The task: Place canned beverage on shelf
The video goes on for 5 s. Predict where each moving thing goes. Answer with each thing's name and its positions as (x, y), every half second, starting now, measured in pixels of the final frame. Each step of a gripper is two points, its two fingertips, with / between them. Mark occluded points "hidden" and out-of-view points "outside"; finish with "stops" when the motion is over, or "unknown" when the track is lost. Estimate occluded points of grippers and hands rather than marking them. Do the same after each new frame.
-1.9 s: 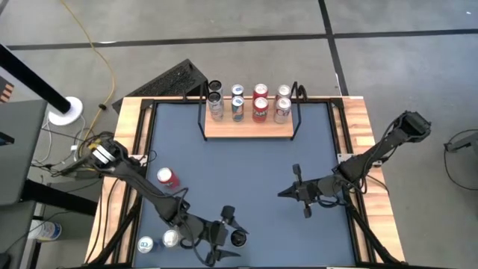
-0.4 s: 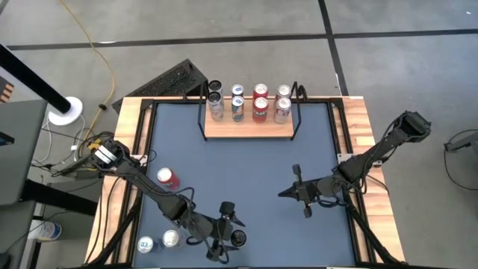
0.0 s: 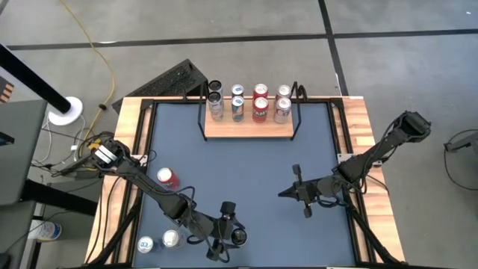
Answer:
silver can with black lid: (239, 238) (239, 231) (239, 174) (242, 167) (239, 172) (240, 173) (240, 173) (240, 173) (240, 173) hidden hidden
robot's left gripper: (245, 229)/(240, 246) (245, 223)/(241, 238) (241, 163)/(244, 177) (245, 155)/(246, 167) (242, 159)/(244, 173) (242, 153)/(245, 170) (229, 145)/(240, 157) (233, 152)/(243, 166) (235, 158)/(246, 172) (238, 161)/(248, 175) (238, 164)/(245, 175)
robot's right gripper: (279, 195)/(279, 195) (279, 195)/(279, 195) (279, 195)/(279, 195) (274, 185)/(274, 185) (266, 178)/(266, 178) stops

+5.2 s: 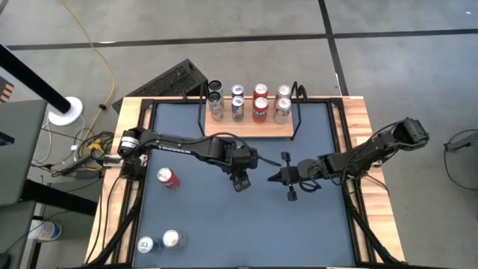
robot's left gripper: (238, 166)/(243, 177) (238, 183)/(234, 196) (242, 191)/(237, 204) (242, 183)/(240, 199) (242, 163)/(247, 178) (232, 169)/(246, 177) (230, 181)/(244, 188) (234, 183)/(247, 191) (235, 183)/(248, 190) (235, 180)/(248, 188) (233, 183)/(245, 192)

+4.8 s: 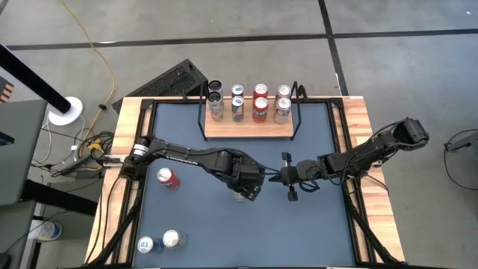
silver can with black lid: (239, 191) hidden hidden hidden hidden hidden hidden hidden hidden hidden (223, 123)
robot's left gripper: (234, 180)/(246, 189) (234, 183)/(244, 191) (231, 188)/(234, 202) (232, 192)/(228, 207) (230, 186)/(228, 203) (228, 188)/(232, 204) (229, 184)/(237, 198) (230, 184)/(237, 198) (228, 173)/(232, 184) (230, 132)/(235, 144) (222, 113)/(228, 123)

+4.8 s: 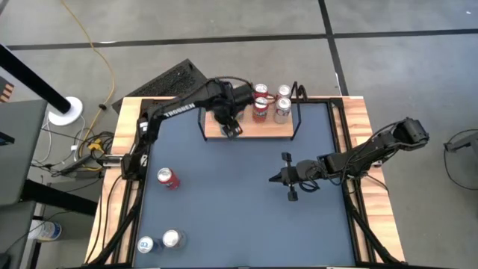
robot's left gripper: (224, 116)/(230, 126) (220, 113)/(227, 123) (221, 113)/(229, 122) (223, 113)/(231, 122) (224, 114)/(232, 123) (226, 112)/(234, 122) (221, 113)/(230, 124) (217, 111)/(226, 121) (212, 101)/(222, 113) (178, 108)/(190, 122) (177, 137)/(186, 150)
robot's right gripper: (269, 180)/(269, 180) (269, 180)/(269, 180) (269, 180)/(269, 180) (269, 180)/(269, 180) (269, 180)/(269, 180) (269, 180)/(269, 180) (269, 180)/(269, 180) (269, 180)/(269, 180) (267, 179)/(267, 179) (246, 157)/(246, 157) (236, 132)/(236, 132)

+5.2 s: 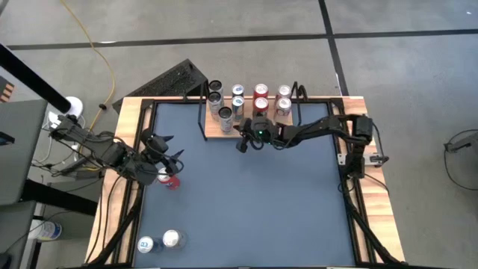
silver can with black lid: (226, 120) (226, 120) (222, 121) (222, 121) (220, 121) (216, 118) stops
robot's left gripper: (176, 137)/(185, 150) (177, 139)/(185, 152) (177, 140)/(185, 153) (178, 142)/(186, 155) (178, 142)/(186, 155) (179, 142)/(186, 155) (180, 144)/(187, 157) (182, 151)/(188, 164) (185, 166)/(188, 180) (178, 228)/(176, 247) (148, 234)/(156, 250)
robot's right gripper: (234, 126)/(234, 126) (235, 123)/(235, 123) (231, 124)/(231, 124) (232, 127)/(232, 127) (227, 125)/(227, 125) (222, 124)/(222, 124) (226, 133)/(226, 133) (259, 162)/(259, 162) (282, 198)/(282, 198) (276, 201)/(276, 201) (276, 201)/(276, 201)

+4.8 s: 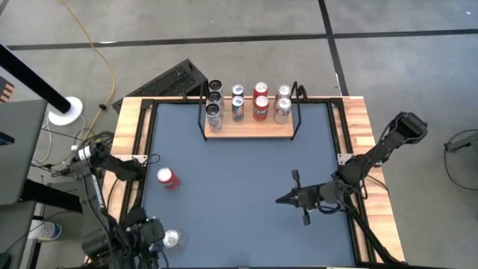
slim blue can: (150, 244) (150, 244) (150, 244) hidden hidden hidden hidden hidden (191, 200) (196, 193) hidden
silver can with red lettering: (174, 238) (174, 238) (174, 238) (174, 238) (174, 238) (175, 238) (176, 238) (174, 238) (193, 250) (202, 253) (204, 251)
robot's left gripper: (156, 232)/(161, 250) (141, 235)/(152, 248) (142, 236)/(154, 248) (144, 238)/(156, 251) (144, 236)/(156, 249) (145, 241)/(155, 254) (148, 239)/(156, 251) (144, 233)/(151, 245) (165, 212)/(170, 225) (184, 189)/(188, 202) (193, 186)/(196, 199)

